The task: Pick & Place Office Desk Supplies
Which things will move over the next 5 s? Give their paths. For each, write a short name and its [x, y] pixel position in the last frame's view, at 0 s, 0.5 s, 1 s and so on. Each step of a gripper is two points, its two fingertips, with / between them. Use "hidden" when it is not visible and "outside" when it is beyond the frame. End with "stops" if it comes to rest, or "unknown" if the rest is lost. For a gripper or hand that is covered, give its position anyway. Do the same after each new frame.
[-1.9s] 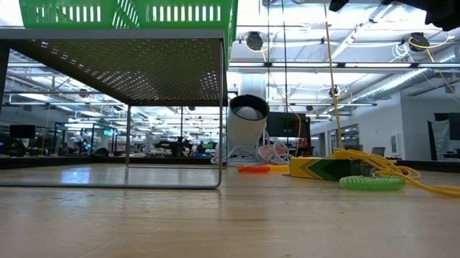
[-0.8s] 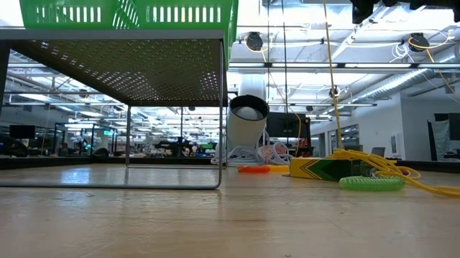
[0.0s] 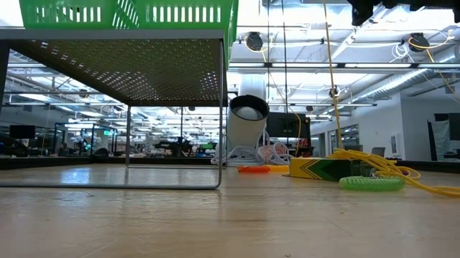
yellow cord: [428, 184] [428, 184] [428, 184] [428, 184] [428, 184] [428, 184] [428, 184] [428, 184] [428, 184] [429, 185] [428, 173]
robot's left gripper: outside outside outside outside [114, 11]/outside outside outside outside outside outside outside
robot's right gripper: outside outside outside outside outside outside/[333, 3] [353, 73]/[343, 83] [412, 79]/[386, 96] outside/[444, 176] outside/[452, 222] outside

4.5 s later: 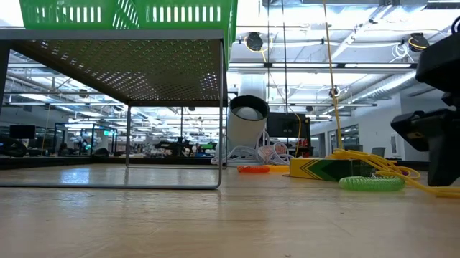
yellow cord: [429, 185] [428, 173] [427, 160] [401, 95] [368, 27] [337, 8] [319, 12] hidden hidden hidden hidden
robot's right gripper: outside/[452, 222] outside [425, 121]/[425, 121] [387, 7]/[387, 7] outside outside outside outside outside outside [321, 6]/[313, 16]

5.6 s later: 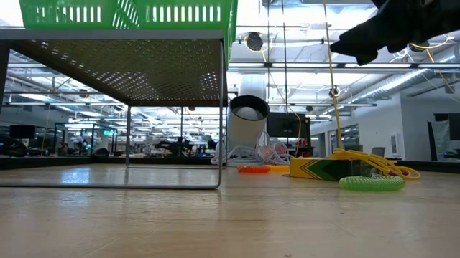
robot's left gripper: outside outside outside outside outside [135, 7]/outside [141, 30]/[136, 11] [141, 32]/[138, 15] stops
robot's right gripper: [340, 38]/[332, 46] [340, 35]/[332, 43] [340, 36]/[332, 43] [340, 33]/[333, 41] [346, 25]/[338, 34] [347, 37]/[341, 47] [378, 135]/[374, 137] [386, 161]/[384, 163] [386, 164]/[385, 164] [382, 152]/[381, 152] [384, 153]/[381, 156]

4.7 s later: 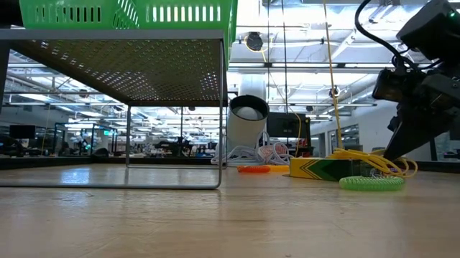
yellow cord: [384, 161] [384, 165] [384, 165] [384, 165] [383, 164] [376, 154] [364, 140] [375, 153] [378, 155] stops
robot's right gripper: [382, 152]/[382, 153] [384, 153]/[380, 156] [379, 154]/[378, 155] [380, 155]/[379, 156] [378, 159]/[377, 161] [373, 155]/[373, 155] [349, 91]/[349, 91] [359, 107]/[358, 108] [356, 138]/[348, 147] [361, 137]/[352, 145] [368, 141]/[362, 146]

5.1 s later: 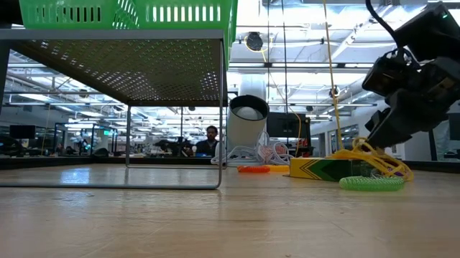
yellow cord: [378, 158] [377, 152] [356, 115] [328, 47] [315, 29] [297, 17] [287, 18] hidden hidden hidden hidden
yellow cord: [367, 161] [368, 161] [374, 163] stops
robot's left gripper: [142, 30]/[141, 13] [142, 30]/[141, 13] [142, 28]/[141, 9] outside outside outside outside outside outside outside outside
robot's right gripper: [366, 138]/[362, 142] [366, 146]/[366, 146] [336, 41]/[336, 41] outside outside outside outside outside outside outside outside

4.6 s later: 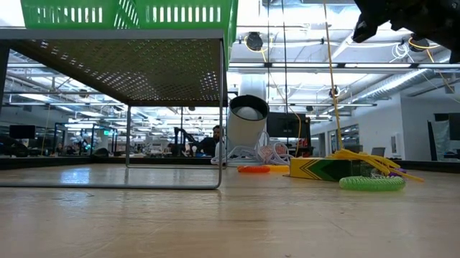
yellow cord: [377, 163] [377, 163] [377, 163] [377, 163] [377, 163] [377, 163] [377, 163] [379, 164] [372, 150] [357, 87] [355, 23]
robot's left gripper: outside outside outside outside [130, 9]/outside [123, 17]/outside [127, 25]/[125, 9] [127, 25]/[125, 9] [128, 13]/outside [128, 12]/outside outside
robot's right gripper: outside outside outside outside [339, 7]/[333, 14] [348, 86]/[342, 88] [394, 155]/[385, 154] [392, 175]/[387, 174] [374, 135]/[374, 135] [349, 32]/[349, 32] outside

